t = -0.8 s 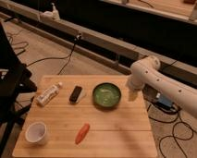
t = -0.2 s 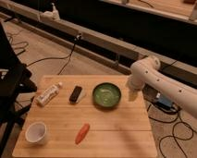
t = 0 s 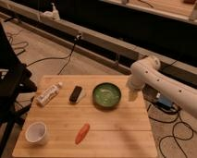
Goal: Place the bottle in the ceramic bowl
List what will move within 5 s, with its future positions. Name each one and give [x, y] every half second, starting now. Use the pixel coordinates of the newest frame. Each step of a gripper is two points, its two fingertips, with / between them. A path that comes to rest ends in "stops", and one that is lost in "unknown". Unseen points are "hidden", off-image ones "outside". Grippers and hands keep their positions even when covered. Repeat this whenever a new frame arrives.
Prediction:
robot's right gripper: [130, 101]/[127, 87] [130, 101]/[127, 87] [130, 101]/[127, 87] [130, 101]/[127, 87] [121, 97]/[114, 83] [103, 96]/[91, 84] [101, 97]/[89, 85] [92, 89]/[79, 79] [74, 85]/[60, 78] [61, 89]/[45, 83] [58, 91]/[43, 86]

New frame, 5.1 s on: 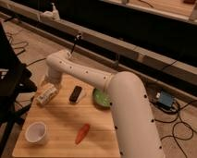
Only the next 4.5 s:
white labeled plastic bottle: [49, 94] [49, 94] [49, 94] [49, 94] [55, 85] [70, 83] [88, 88] [97, 91] [98, 91] [107, 91]
robot's right gripper: [58, 92]/[43, 87] [58, 96]/[43, 90] [56, 97]/[43, 91] [52, 98]/[46, 95] [54, 88]/[53, 87] [70, 84]/[69, 83] [87, 90]/[87, 89] [97, 92]/[96, 91] [96, 92]/[96, 91] [110, 95]/[105, 86]

